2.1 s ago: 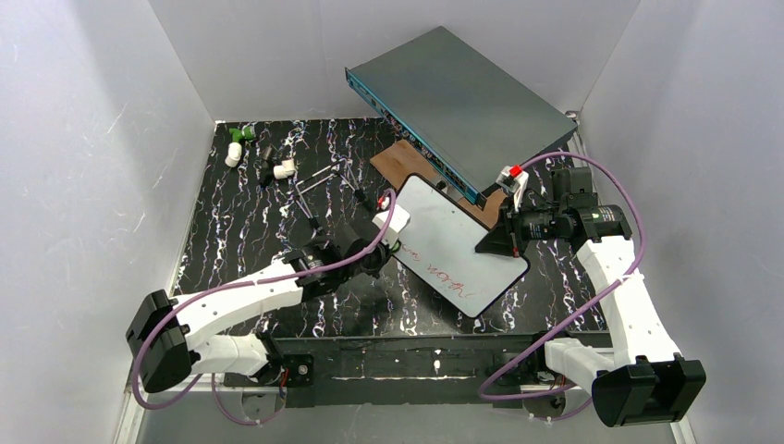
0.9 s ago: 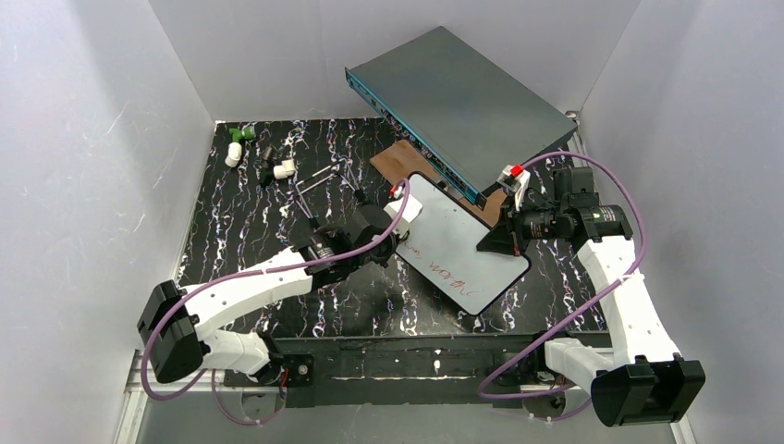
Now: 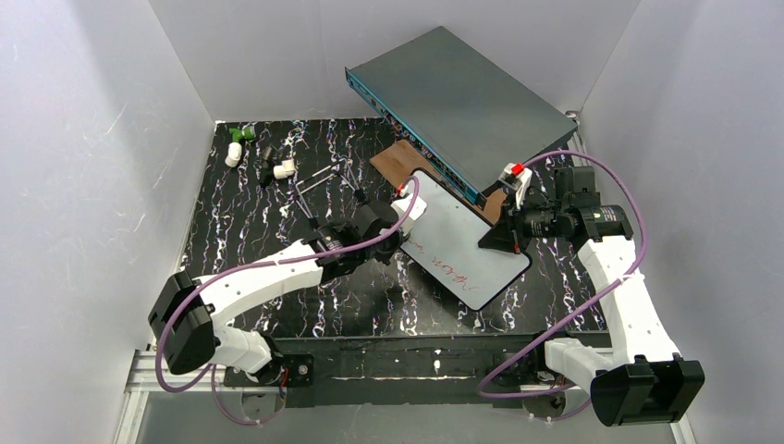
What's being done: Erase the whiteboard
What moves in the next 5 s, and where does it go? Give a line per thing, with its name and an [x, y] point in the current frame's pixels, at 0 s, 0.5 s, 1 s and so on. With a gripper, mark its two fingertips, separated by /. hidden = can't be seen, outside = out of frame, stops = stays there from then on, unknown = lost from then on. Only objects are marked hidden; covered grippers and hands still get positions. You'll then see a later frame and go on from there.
small whiteboard: [451, 239] [451, 245] [446, 258] [443, 277] [443, 283] [444, 281] [444, 279] [444, 277] [445, 275] [446, 272] [446, 266]
green eraser: [402, 238] [401, 247] [407, 238] [384, 263] [388, 277] [397, 278] [400, 275] [404, 272] [403, 267] [399, 259] [395, 257]
robot's left gripper: [393, 238]/[395, 240] [390, 250]/[393, 252] [399, 241]/[402, 243] [374, 271]/[376, 273] [385, 284]/[388, 285] [394, 298]/[397, 299] [397, 276]/[399, 277] [399, 278]/[402, 280] [398, 277]/[400, 278] [396, 263]/[399, 265] [392, 264]/[395, 266]
robot's right gripper: [478, 242]/[479, 242] [478, 246]/[479, 246] [474, 258]/[474, 258] [471, 278]/[471, 278] [470, 277]/[470, 277] [472, 275]/[472, 275] [472, 272]/[472, 272] [472, 273]/[472, 273] [469, 272]/[469, 272] stops

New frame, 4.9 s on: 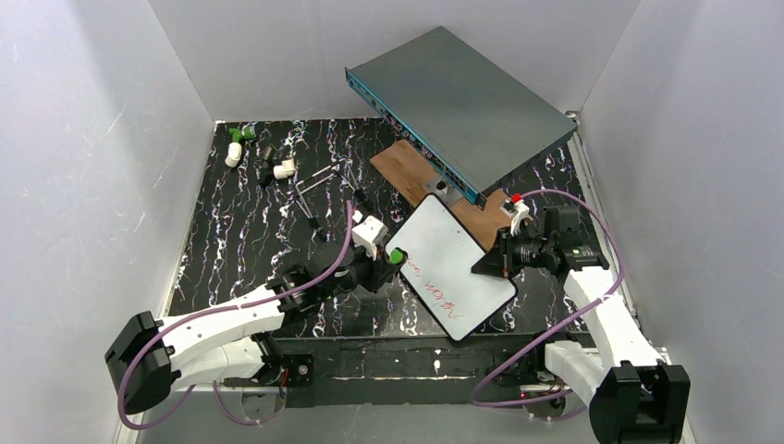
green eraser: [397, 256] [390, 260] [394, 263] [398, 250] [399, 248] [396, 242] [396, 240] [398, 250] [396, 246] [397, 254] [400, 261]
robot's left gripper: [394, 263]/[396, 265] [386, 266]/[389, 268] [388, 269]/[391, 271] [391, 253]/[394, 254] [391, 253]/[394, 254] [393, 252]/[395, 253] [391, 247]/[394, 248] [390, 257]/[393, 259] [396, 266]/[399, 267] [391, 252]/[394, 253] [394, 264]/[397, 265]
robot's right gripper: [473, 267]/[473, 267] [468, 263]/[468, 263] [461, 259]/[462, 259] stops

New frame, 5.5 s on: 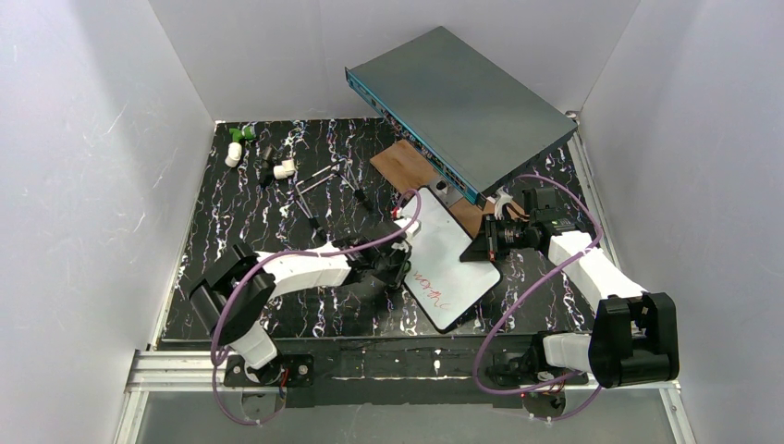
green eraser: [403, 267] [404, 269] [405, 270] [409, 279] [416, 284] [417, 284] [415, 282] [415, 286] [410, 271] [411, 266] [418, 278]
robot's left gripper: [398, 271]/[401, 273] [399, 270]/[402, 272] [395, 265]/[398, 266] [405, 286]/[408, 287] [409, 289]/[412, 291] [402, 276]/[405, 278] [406, 286]/[409, 288] [408, 294]/[410, 295] [402, 272]/[405, 273] [411, 284]/[414, 286] [415, 291]/[417, 293]

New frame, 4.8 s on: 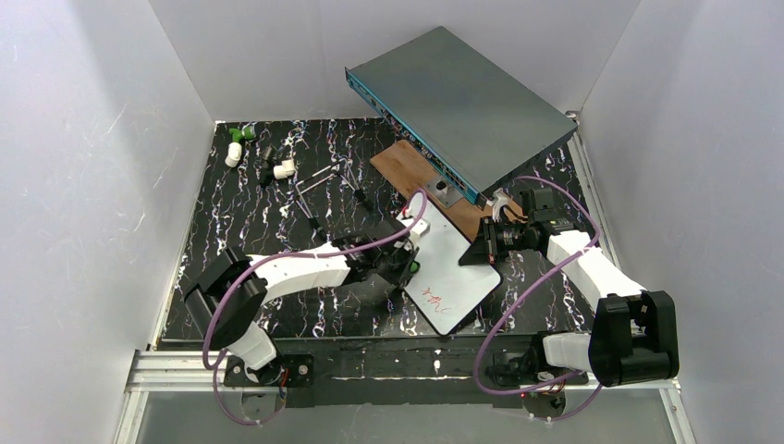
green eraser: [413, 267] [421, 285] [424, 293] [423, 289] [419, 283] [421, 291] [425, 301] [430, 311] [423, 306] stops
robot's left gripper: [406, 273]/[408, 275] [412, 286]/[414, 289] [415, 296]/[418, 298] [409, 283]/[412, 286] [410, 288]/[412, 290] [414, 304]/[416, 306] [408, 290]/[410, 292] [412, 291]/[415, 294] [419, 307]/[421, 309] [404, 303]/[406, 305] [408, 296]/[410, 299]

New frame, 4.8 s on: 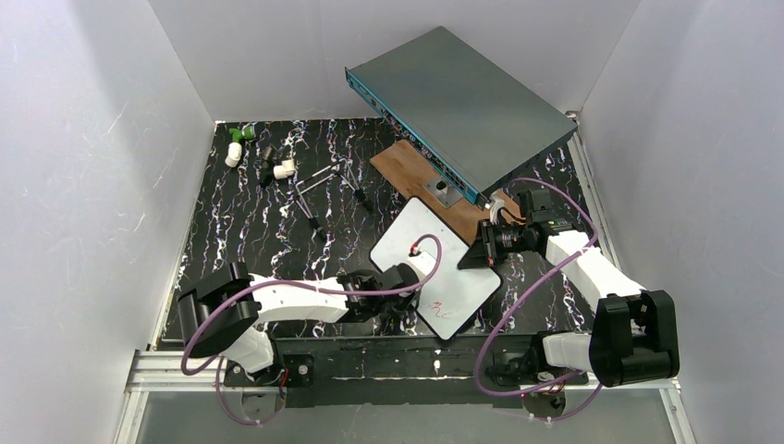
green eraser: [412, 296] [431, 313] [437, 327] [416, 302] [428, 313] [432, 320] [419, 301] [425, 302] [437, 318] [443, 321] [442, 313]
robot's left gripper: [406, 298]/[409, 300] [417, 309]/[419, 311] [429, 320]/[431, 323] [412, 297]/[414, 300] [417, 305]/[419, 308] [431, 316]/[433, 319] [423, 303]/[425, 306] [421, 295]/[423, 298] [432, 309]/[434, 312] [433, 310]/[435, 313] [426, 302]/[428, 305]

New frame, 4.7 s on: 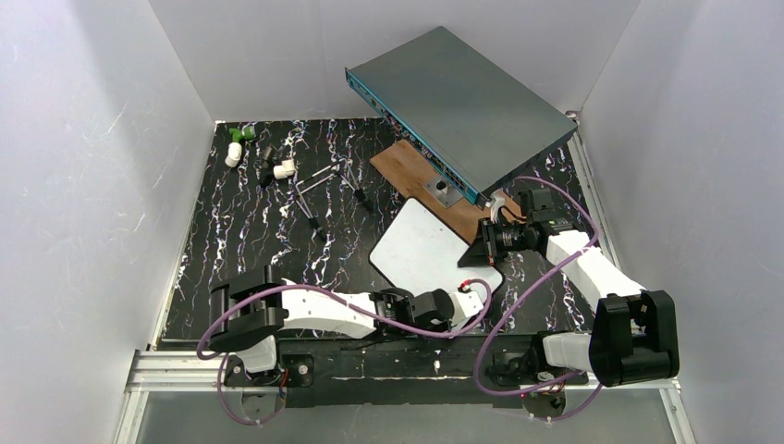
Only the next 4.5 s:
green eraser: [446, 321] [438, 306] [443, 323] [440, 320] [443, 317] [444, 311] [433, 293] [426, 277] [424, 259] [424, 233]
robot's left gripper: [439, 317]/[441, 321] [428, 305]/[430, 308] [433, 319]/[435, 323] [436, 322]/[437, 326] [437, 306]/[439, 309] [446, 314]/[447, 317] [448, 305]/[450, 309] [418, 275]/[421, 278] [432, 282]/[435, 285] [403, 248]/[406, 250]

